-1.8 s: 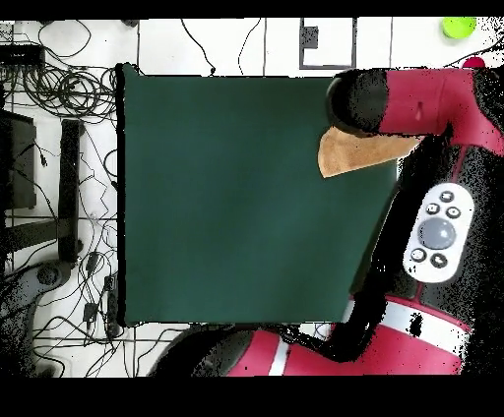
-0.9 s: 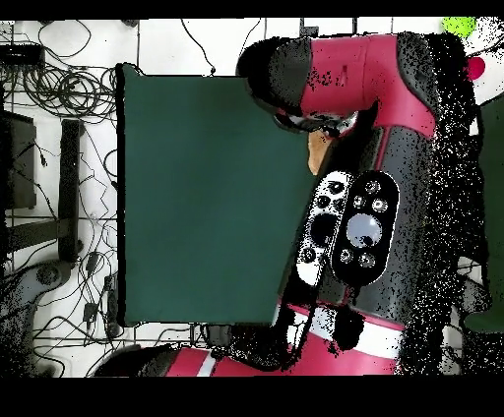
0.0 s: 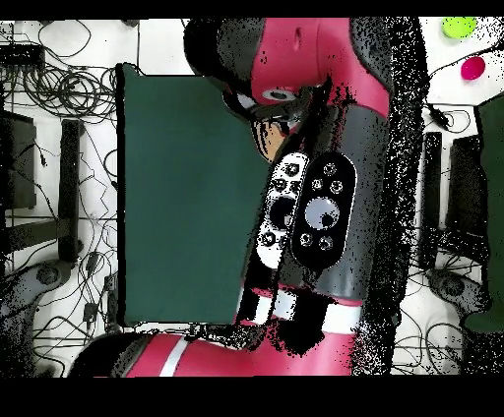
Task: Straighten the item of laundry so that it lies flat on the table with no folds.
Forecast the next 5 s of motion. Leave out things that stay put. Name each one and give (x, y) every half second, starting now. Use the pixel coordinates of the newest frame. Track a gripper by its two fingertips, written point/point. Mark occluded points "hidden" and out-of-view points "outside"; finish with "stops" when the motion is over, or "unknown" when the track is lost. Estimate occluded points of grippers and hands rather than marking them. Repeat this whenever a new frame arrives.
tan towel: (289, 141) (282, 140) (283, 140) (285, 140) (299, 147) hidden hidden hidden (357, 188) (385, 181) (390, 178)
gripper: (321, 121)/(321, 121) (293, 129)/(293, 129) (294, 130)/(294, 130) (308, 128)/(308, 128) (323, 120)/(323, 120) (354, 145)/(354, 145) (362, 171)/(362, 171) (368, 182)/(368, 182) (400, 183)/(400, 183) (464, 180)/(464, 180) (470, 163)/(470, 163)

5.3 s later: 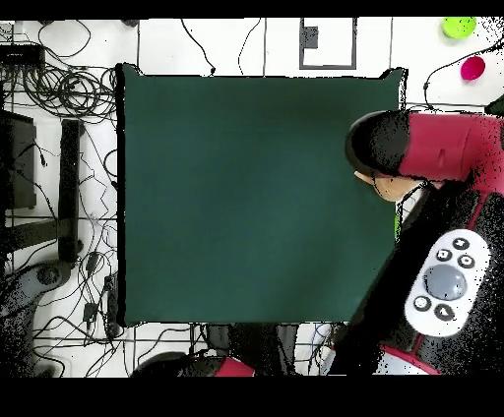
tan towel: (391, 175) (378, 169) (364, 165) hidden (361, 169) (359, 170) (360, 169) (361, 168) (362, 165) (352, 161) (328, 157)
gripper: (454, 154)/(454, 154) (432, 158)/(432, 158) (400, 156)/(400, 156) (368, 157)/(368, 157) (349, 158)/(349, 158) (349, 155)/(349, 155) (351, 152)/(351, 152) (353, 149)/(353, 149) (356, 147)/(356, 147) (351, 140)/(351, 140) (328, 138)/(328, 138)

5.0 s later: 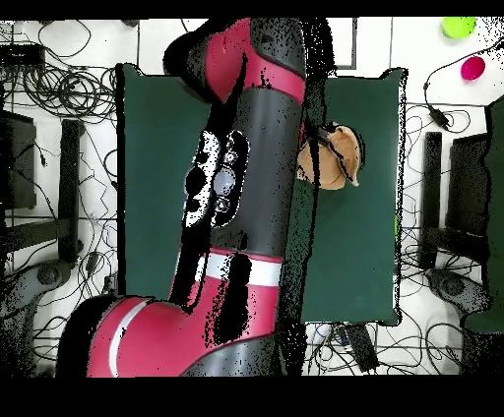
tan towel: (328, 157) (322, 154) (323, 154) (330, 153) (341, 151) (356, 148) (384, 141) (413, 141) (448, 160) (456, 181) (452, 177)
gripper: (330, 138)/(330, 138) (308, 143)/(308, 143) (307, 145)/(307, 145) (322, 149)/(322, 149) (364, 147)/(364, 147) (415, 137)/(415, 137) (459, 115)/(459, 115) (479, 118)/(479, 118) outside outside outside

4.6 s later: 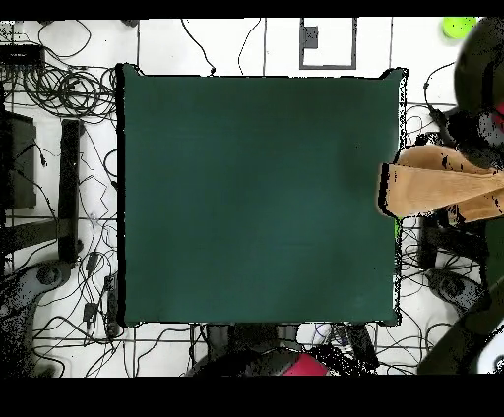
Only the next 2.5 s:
tan towel: (443, 183) (454, 175) hidden hidden (463, 193) (397, 178)

